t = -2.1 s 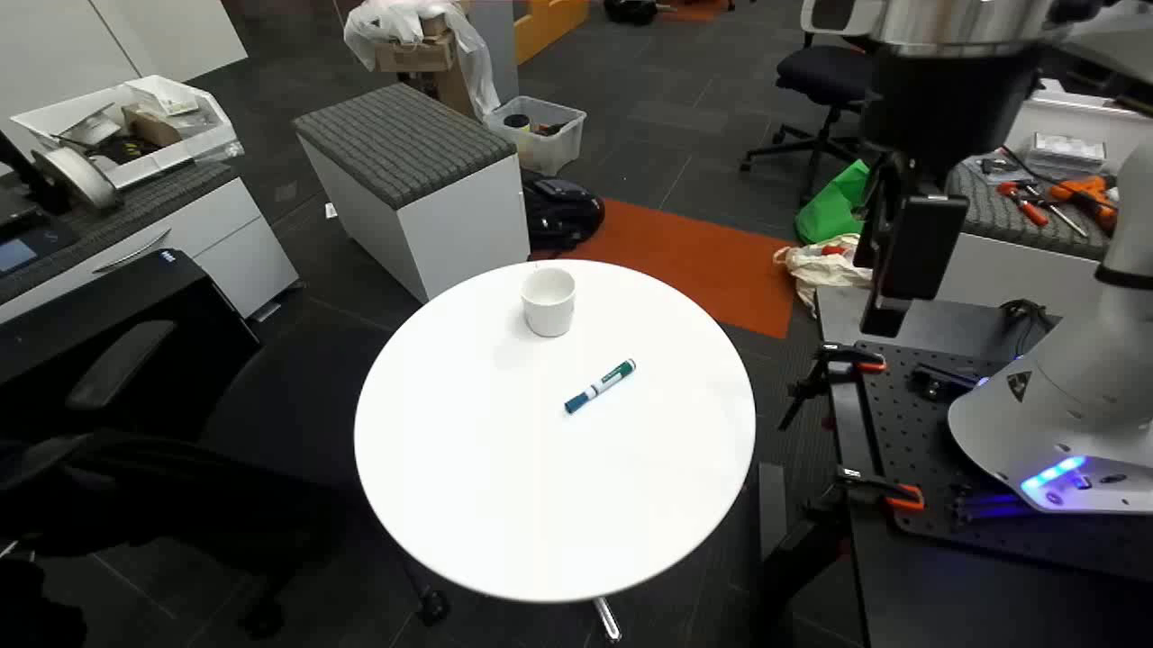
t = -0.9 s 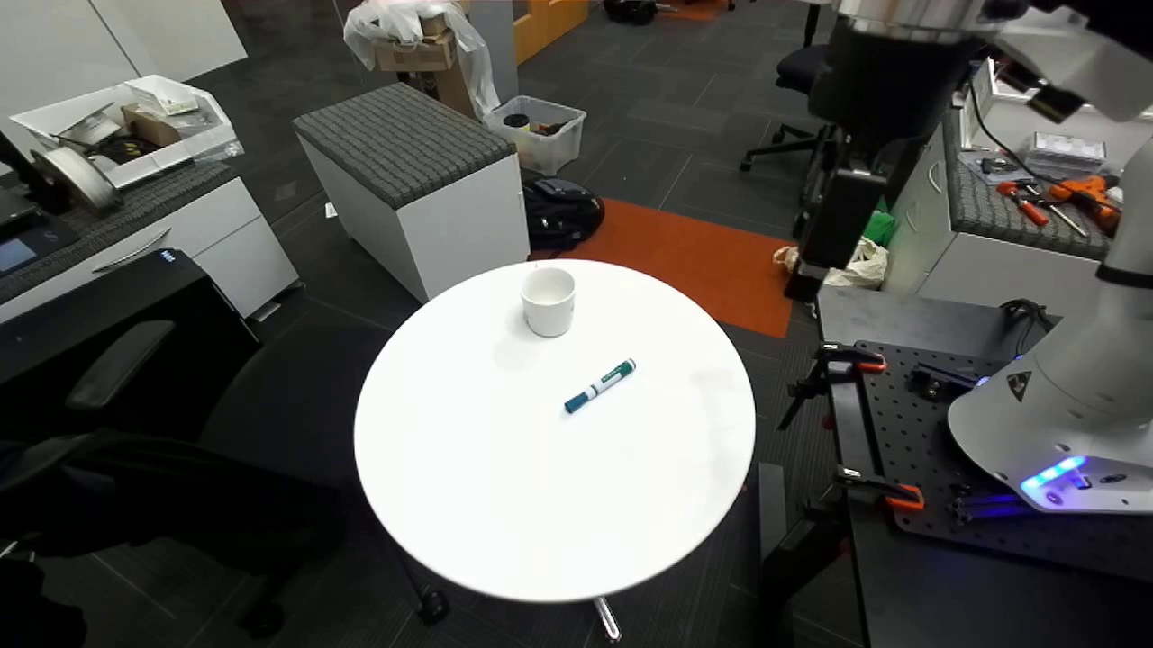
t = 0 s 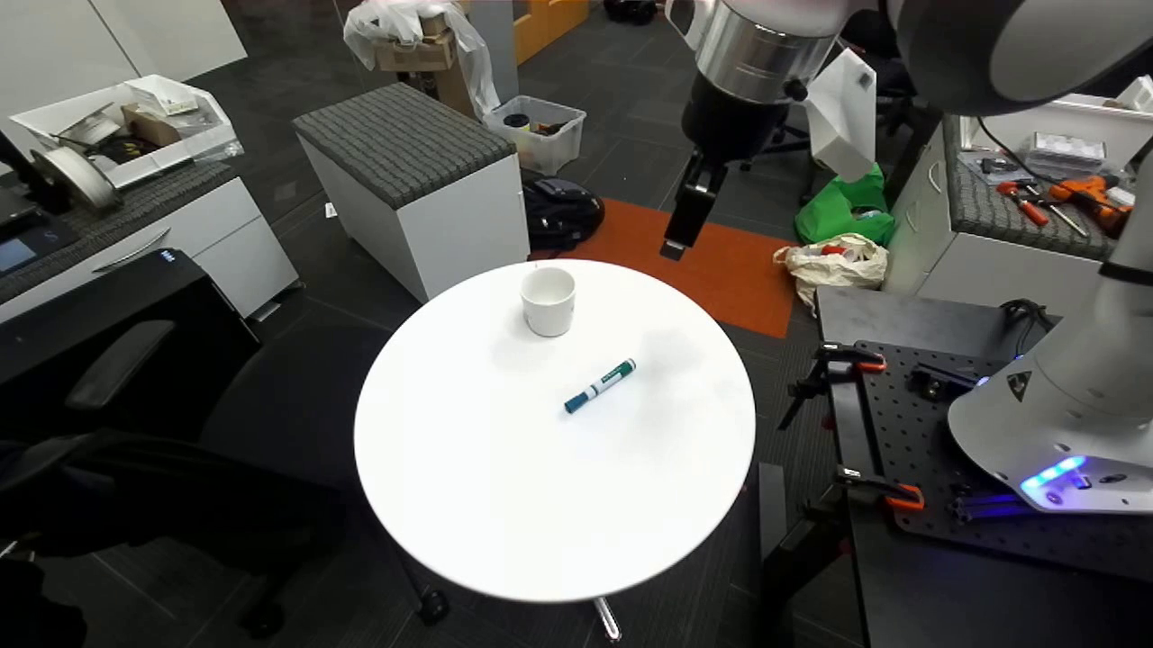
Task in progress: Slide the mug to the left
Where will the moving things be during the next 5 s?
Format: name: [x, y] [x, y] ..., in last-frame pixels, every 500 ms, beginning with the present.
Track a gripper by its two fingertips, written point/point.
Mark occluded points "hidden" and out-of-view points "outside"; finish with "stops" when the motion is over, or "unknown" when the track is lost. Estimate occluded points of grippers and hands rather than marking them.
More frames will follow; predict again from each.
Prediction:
gripper: [687, 200]/[669, 253] [655, 201]/[639, 255] [603, 202]/[585, 254] [587, 225]/[569, 275] [588, 246]/[572, 295] [590, 258]/[575, 306] [582, 265]/[568, 313] [573, 273]/[560, 321] [574, 274]/[561, 322] [570, 273]/[557, 319] [547, 280]/[536, 326]

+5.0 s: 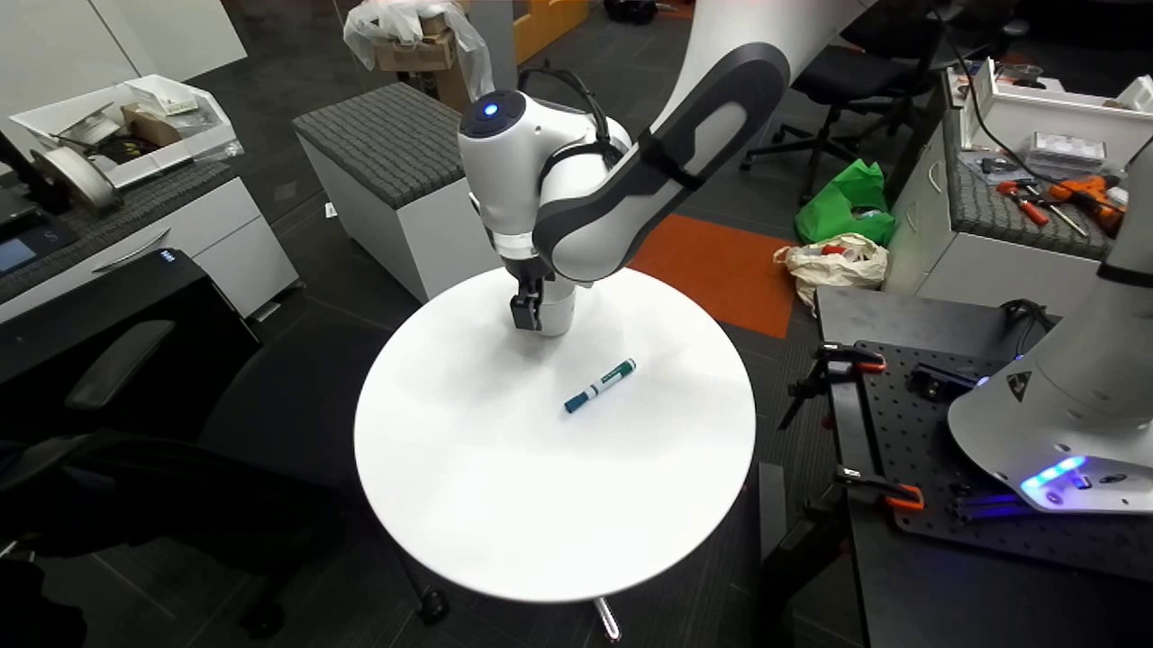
white mug: [548, 301] [548, 301] [548, 301] [537, 298] [531, 300] [524, 311] [514, 326] [503, 347] [493, 370] [488, 397] [485, 412]
gripper: [547, 280]/[536, 326] [537, 289]/[529, 331] [533, 302]/[528, 320] [530, 309]/[529, 314] [528, 311]/[527, 316] [522, 321]/[521, 326] [512, 341]/[511, 346] [503, 360]/[503, 366] [492, 390]/[493, 396] [483, 427]/[484, 433] [487, 436]/[488, 443]

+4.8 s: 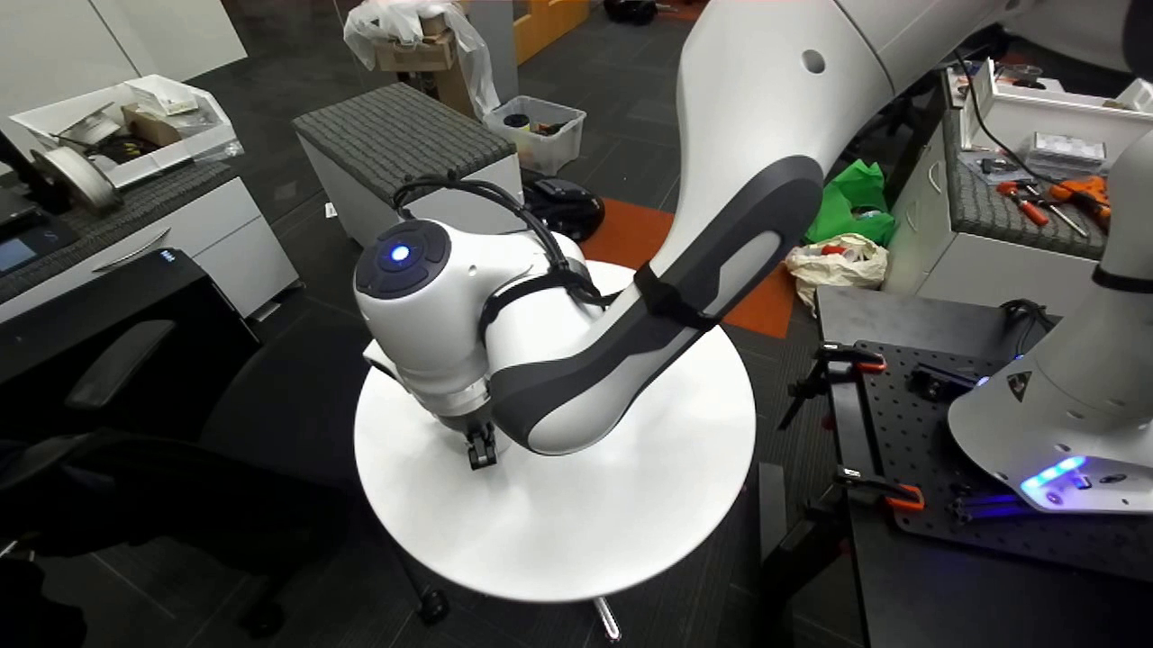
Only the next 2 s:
gripper: [485, 436]/[486, 443] [488, 436]/[490, 443] [480, 417]/[488, 451] [475, 382]/[486, 443] [477, 328]/[475, 390]

